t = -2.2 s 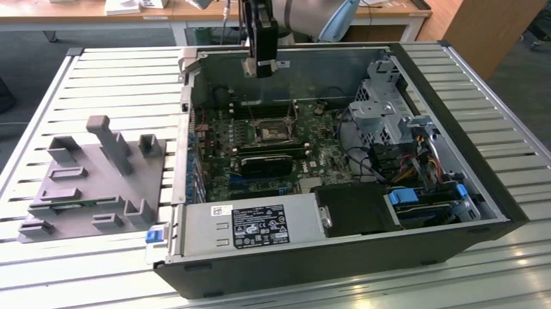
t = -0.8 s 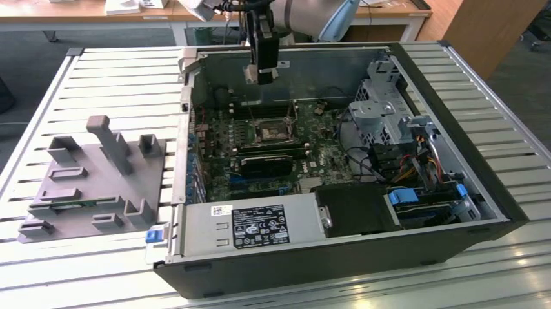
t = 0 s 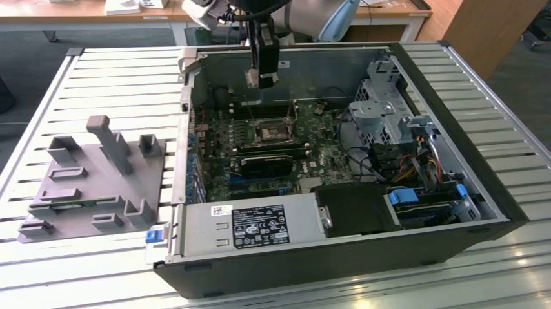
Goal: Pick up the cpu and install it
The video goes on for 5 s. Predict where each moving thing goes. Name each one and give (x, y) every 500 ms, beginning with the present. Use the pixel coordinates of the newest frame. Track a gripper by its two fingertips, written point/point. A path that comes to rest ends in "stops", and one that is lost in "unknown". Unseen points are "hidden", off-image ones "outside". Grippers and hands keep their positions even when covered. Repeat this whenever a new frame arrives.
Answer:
square silver CPU chip: (263, 77) (264, 82) (265, 86) (266, 88) (267, 91) (268, 94) (269, 96) (269, 99) (270, 101) stops
gripper: (266, 95)/(261, 79) (266, 99)/(261, 83) (269, 103)/(264, 86) (270, 106)/(265, 89) (270, 108)/(265, 92) (271, 110)/(266, 94) (271, 113)/(267, 97) (271, 115)/(267, 99) (272, 117)/(267, 102) stops

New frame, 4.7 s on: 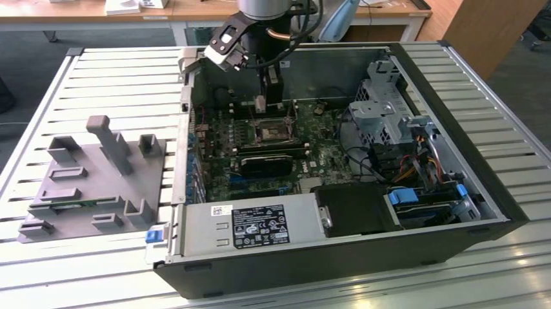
square silver CPU chip: (270, 104) (270, 104) (270, 105) (270, 106) (270, 108) (270, 110) (270, 113) (271, 116) (271, 118) stops
gripper: (272, 119)/(267, 103) (272, 120)/(267, 104) (272, 121)/(267, 105) (271, 121)/(267, 106) (271, 122)/(267, 107) (271, 125)/(267, 110) (271, 128)/(267, 113) (271, 130)/(268, 115) (272, 132)/(268, 117) (272, 134)/(268, 119) (272, 136)/(269, 122)

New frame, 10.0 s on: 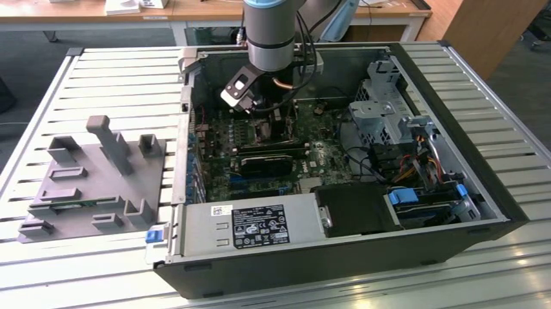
gripper: (275, 144)/(272, 129) (275, 144)/(272, 129) (275, 144)/(272, 129) (276, 145)/(272, 128) (276, 145)/(272, 127) (275, 142)/(272, 128) (275, 138)/(273, 131) (274, 134)/(274, 134) stops

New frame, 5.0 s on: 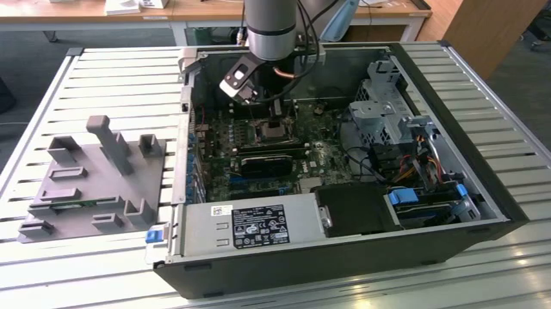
gripper: (274, 132)/(274, 132) (274, 131)/(274, 131) (274, 130)/(274, 130) (274, 128)/(274, 128) (274, 126)/(274, 125) (275, 121)/(275, 121) (275, 115)/(275, 115) (275, 110)/(275, 110) (276, 105)/(276, 105) (279, 105)/(279, 105) (280, 109)/(280, 108)

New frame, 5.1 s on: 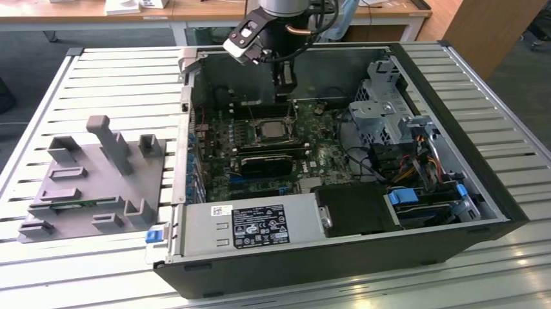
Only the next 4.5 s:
gripper: (281, 109)/(281, 109) (288, 110)/(288, 110) (290, 110)/(290, 110) (293, 110)/(293, 110) (297, 109)/(297, 109) (300, 109)/(300, 109) (302, 110)/(302, 110) (304, 111)/(304, 111) (303, 113)/(303, 113) (302, 115)/(302, 115)

